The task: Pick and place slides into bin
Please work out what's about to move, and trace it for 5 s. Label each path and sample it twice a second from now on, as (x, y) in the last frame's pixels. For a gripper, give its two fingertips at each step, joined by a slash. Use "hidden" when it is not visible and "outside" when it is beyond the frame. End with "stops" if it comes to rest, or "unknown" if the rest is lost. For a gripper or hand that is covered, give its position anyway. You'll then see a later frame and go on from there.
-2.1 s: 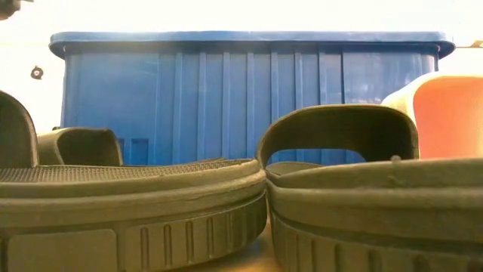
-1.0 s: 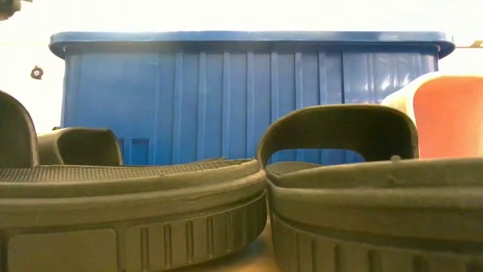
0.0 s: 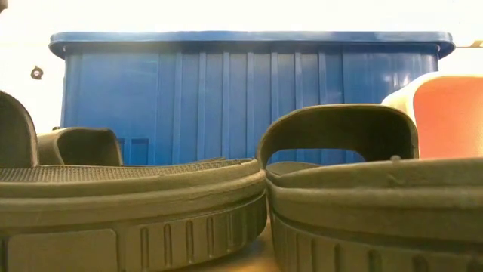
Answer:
black slide sandal: hidden hidden hidden hidden hidden hidden hidden (325, 2) (300, 14) hidden hidden
right gripper: outside outside outside outside outside outside outside outside outside (291, 60)/(309, 64) (294, 70)/(315, 74)

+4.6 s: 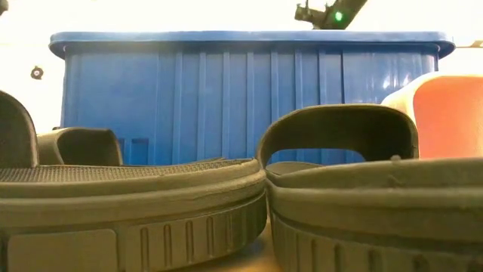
right gripper: (291, 60)/(309, 64) (295, 72)/(317, 76) (302, 84)/(325, 88) (309, 94)/(333, 98) (308, 94)/(337, 97) (301, 87)/(339, 91) (298, 72)/(336, 76) outside outside outside outside

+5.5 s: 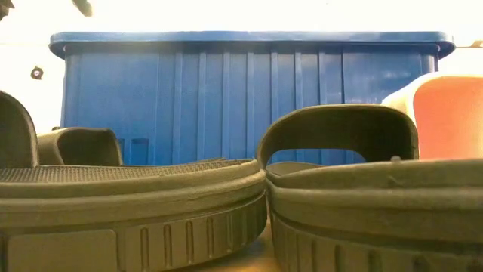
right gripper: outside outside outside outside outside outside outside outside (306, 30)/(317, 32) (291, 44)/(304, 45) (266, 67)/(283, 67)

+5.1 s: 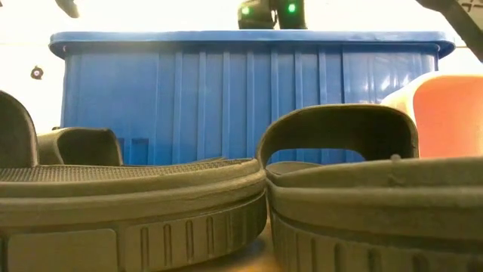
right gripper: (260, 72)/(279, 72) (241, 87)/(260, 87) (234, 98)/(253, 98) (234, 102)/(260, 102) (232, 91)/(264, 91) (230, 79)/(268, 79) (249, 68)/(287, 72) (268, 79)/(302, 83) (281, 92)/(312, 96) (292, 103)/(322, 106) (298, 106)/(328, 110)

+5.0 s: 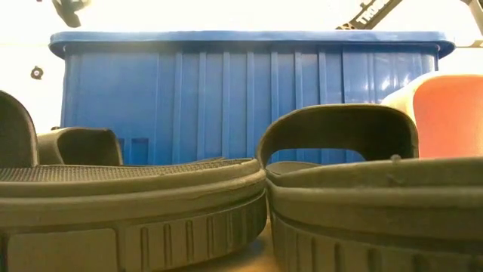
right gripper: (298, 106)/(328, 110) (279, 87)/(309, 91) (294, 76)/(325, 79) (325, 87)/(355, 91) (325, 87)/(355, 91) (326, 80)/(356, 84) (328, 73)/(358, 77) outside outside outside outside

